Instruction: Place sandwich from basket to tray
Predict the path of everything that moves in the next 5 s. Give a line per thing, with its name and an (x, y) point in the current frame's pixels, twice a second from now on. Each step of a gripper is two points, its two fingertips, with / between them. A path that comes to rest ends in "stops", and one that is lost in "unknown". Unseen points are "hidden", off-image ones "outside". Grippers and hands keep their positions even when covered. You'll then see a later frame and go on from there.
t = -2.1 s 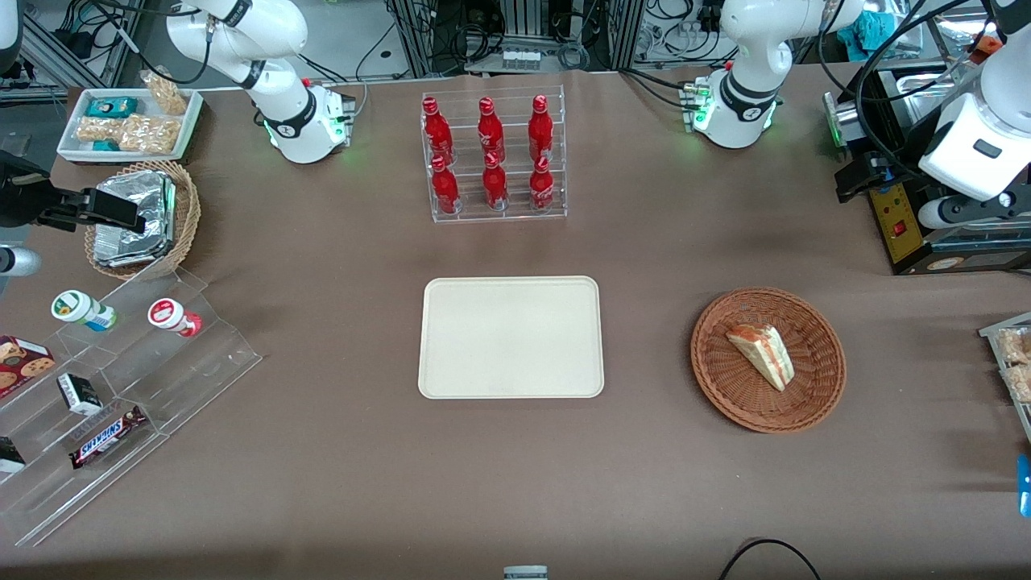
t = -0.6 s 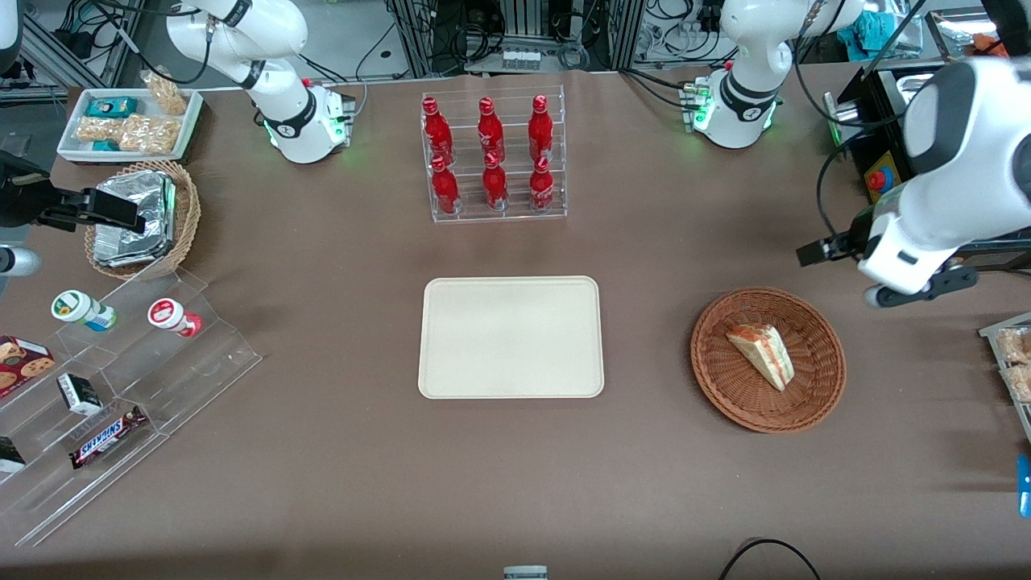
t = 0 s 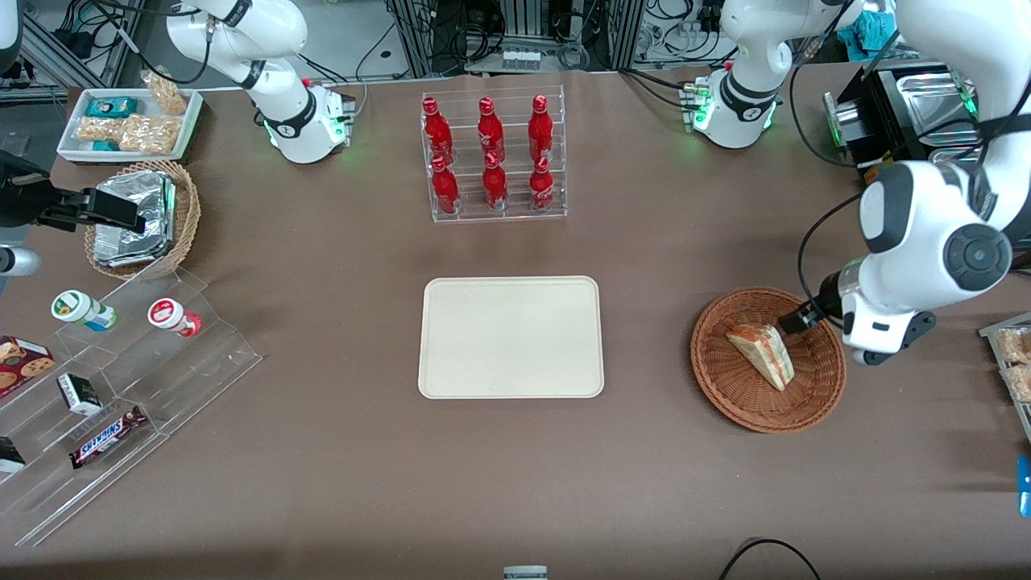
triangular sandwich: (762, 353) (762, 353) (762, 353) (760, 354) (757, 353) (667, 342) (575, 332) (506, 324) stops
gripper: (784, 322)/(823, 295) (771, 362)/(801, 331) (750, 366)/(780, 336) (749, 358)/(766, 341) (752, 348)/(759, 342) (620, 319)/(628, 318) (523, 309)/(530, 308) (505, 309)/(511, 308) (491, 316)/(518, 315) (553, 324)/(604, 313) (748, 271)/(809, 262)

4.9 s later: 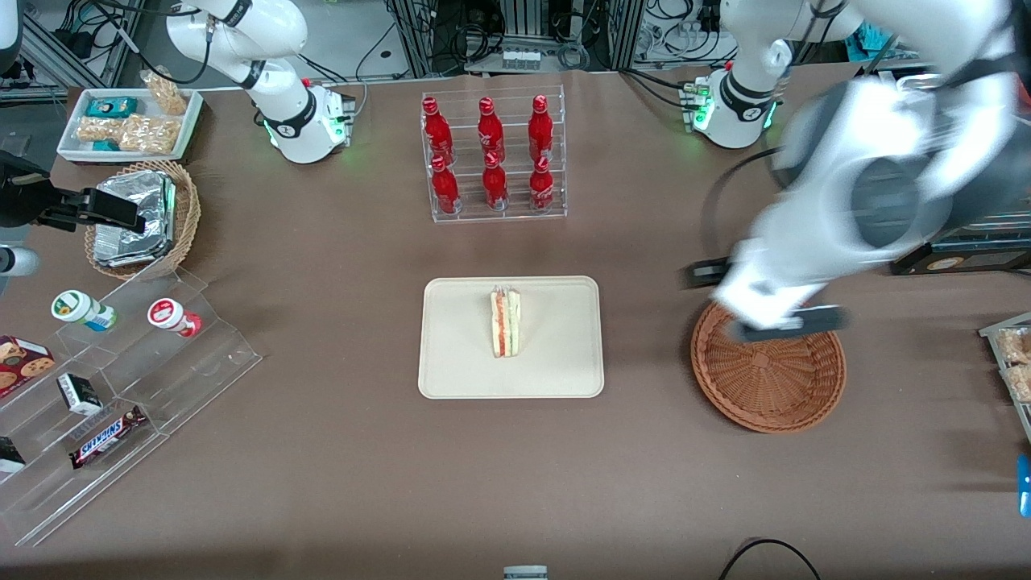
gripper: (697, 282)/(757, 273) (830, 224)/(897, 211) (846, 157)/(919, 141) (844, 174)/(914, 160) (851, 195)/(919, 181) (839, 214)/(905, 202) (824, 230)/(889, 219) (820, 226)/(887, 215) (823, 221)/(890, 210) (825, 216)/(892, 204) (829, 213)/(897, 201)

